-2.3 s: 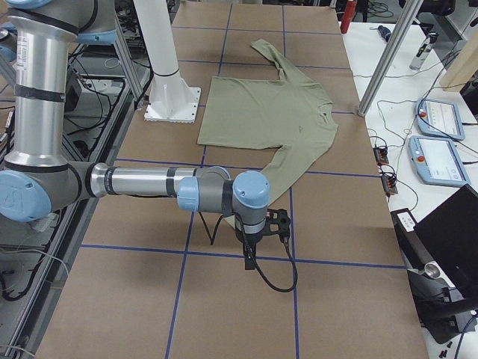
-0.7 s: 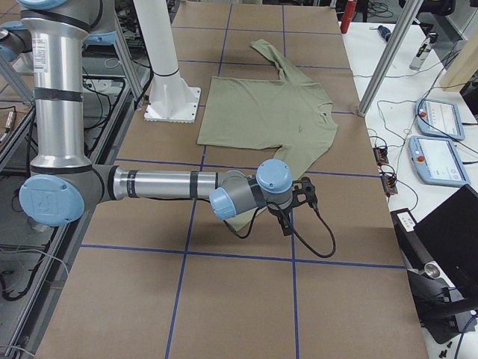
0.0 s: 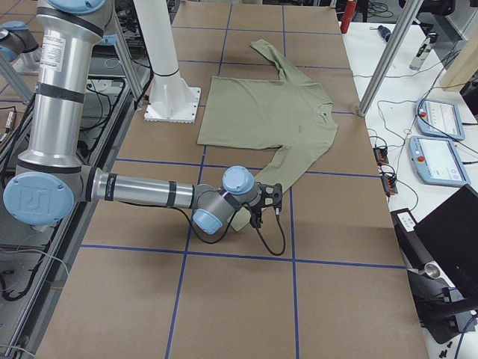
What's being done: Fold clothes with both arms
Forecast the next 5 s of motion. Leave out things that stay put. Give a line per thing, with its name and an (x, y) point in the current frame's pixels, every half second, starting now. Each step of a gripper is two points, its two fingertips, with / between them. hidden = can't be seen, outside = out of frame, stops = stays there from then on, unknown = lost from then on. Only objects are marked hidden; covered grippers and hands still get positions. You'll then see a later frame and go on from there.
olive green long-sleeved shirt: (273, 123) (273, 123) (273, 123) (273, 123) (273, 123) (273, 122) (273, 119) (273, 116) (273, 114) stops
robot's right gripper: (263, 199)/(262, 221) (249, 211)/(248, 231) (242, 215)/(241, 233) (239, 218)/(238, 234) (239, 225)/(239, 227) (242, 216)/(242, 217) (258, 179)/(258, 180) (284, 126)/(284, 127) (305, 92)/(305, 93) (314, 83)/(314, 83) (304, 80)/(304, 80)

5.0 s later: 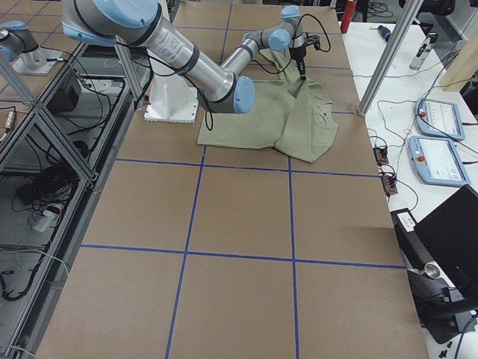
robot's left gripper: outside outside outside outside (284, 1)/(280, 7) (272, 22)/(269, 27) (262, 36)/(259, 41) (256, 41)/(252, 46) (255, 42)/(251, 48) stops
robot's right gripper: (303, 80)/(304, 80) (297, 75)/(297, 75) (300, 72)/(301, 76) (304, 66)/(306, 75) (318, 71)/(320, 83) (320, 91)/(326, 105) (317, 95)/(323, 109) stops

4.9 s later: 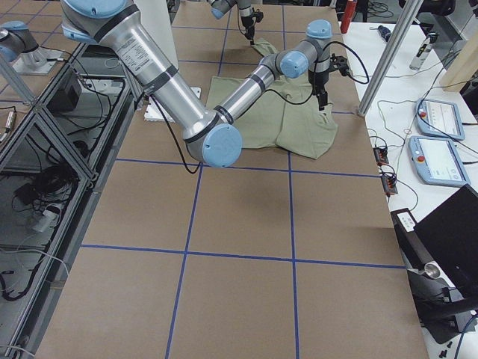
robot's left gripper: (253, 46)/(253, 46) (264, 43)/(264, 44) (290, 43)/(290, 43) (308, 41)/(308, 41) (307, 55)/(307, 55) (296, 79)/(296, 79) (291, 102)/(291, 102) (286, 110)/(284, 111) (287, 97)/(282, 101) (293, 66)/(287, 71) (299, 50)/(291, 55)
robot's right gripper: (315, 96)/(321, 110) (315, 96)/(321, 110) (315, 96)/(321, 110) (317, 98)/(322, 112) (322, 114)/(328, 131) (323, 125)/(330, 143) (323, 124)/(330, 142) (322, 124)/(329, 142) (317, 115)/(322, 131) (308, 101)/(311, 114) (291, 104)/(295, 113)

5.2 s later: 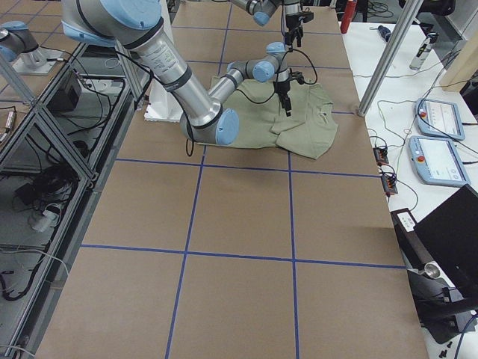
robot's left gripper: (299, 49)/(291, 54) (299, 49)/(291, 54) (299, 48)/(291, 53) (299, 48)/(291, 53) (299, 48)/(291, 53) (299, 48)/(291, 53) (299, 48)/(291, 53) (299, 48)/(291, 53) (294, 45)/(287, 49) (265, 47)/(262, 50) (236, 66)/(234, 68)
robot's right gripper: (285, 108)/(289, 116) (279, 113)/(284, 119) (278, 115)/(280, 119) (276, 117)/(278, 120) (277, 118)/(277, 119) (285, 116)/(285, 116) (298, 129)/(298, 129) (300, 135)/(300, 135) (292, 123)/(295, 133) (258, 116)/(256, 131) (226, 117)/(221, 133)

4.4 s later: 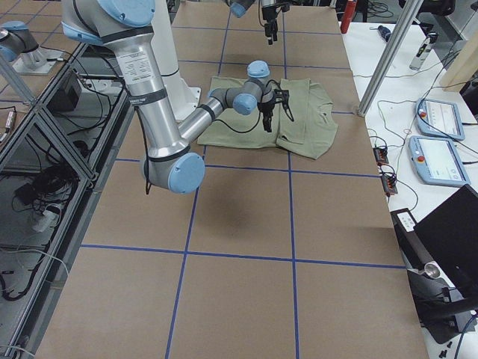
robot's left gripper: (276, 43)/(271, 46) (243, 61)/(241, 64) (229, 72)/(228, 75) (222, 76)/(221, 80) (219, 76)/(218, 80) (218, 78)/(217, 81) (216, 79)/(215, 82) (215, 80)/(215, 81) (216, 77)/(216, 77) (220, 74)/(220, 74) (221, 74)/(221, 74)
robot's right gripper: (271, 117)/(270, 132) (234, 115)/(229, 130) (218, 119)/(213, 135) (217, 119)/(212, 135) (218, 119)/(213, 136) (218, 119)/(213, 135) (218, 119)/(213, 136) (217, 120)/(212, 136) (218, 125)/(211, 140) (212, 134)/(203, 146) (207, 132)/(199, 144)

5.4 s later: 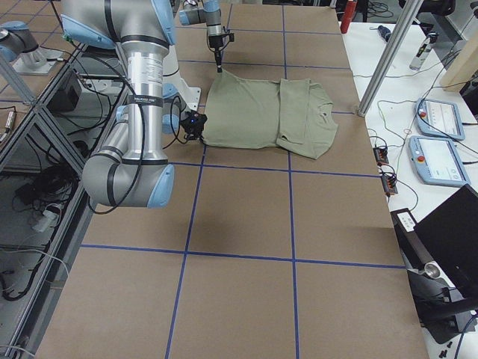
robot's left gripper: (221, 74)/(221, 74) (218, 68)/(218, 68) (207, 41)/(207, 41) (232, 48)/(232, 48) (267, 50)/(267, 50) (284, 63)/(284, 63) (294, 75)/(294, 76) (295, 77)/(295, 78) (294, 76)/(294, 78) (283, 67)/(280, 72) (261, 74)/(258, 79)
robot's right gripper: (203, 139)/(202, 141) (200, 125)/(200, 125) (194, 99)/(194, 99) (215, 90)/(215, 91) (253, 94)/(252, 94) (289, 117)/(289, 117) (307, 136)/(307, 136) (309, 140)/(309, 140) (306, 138)/(305, 145) (305, 131)/(304, 144) (305, 131)/(304, 145)

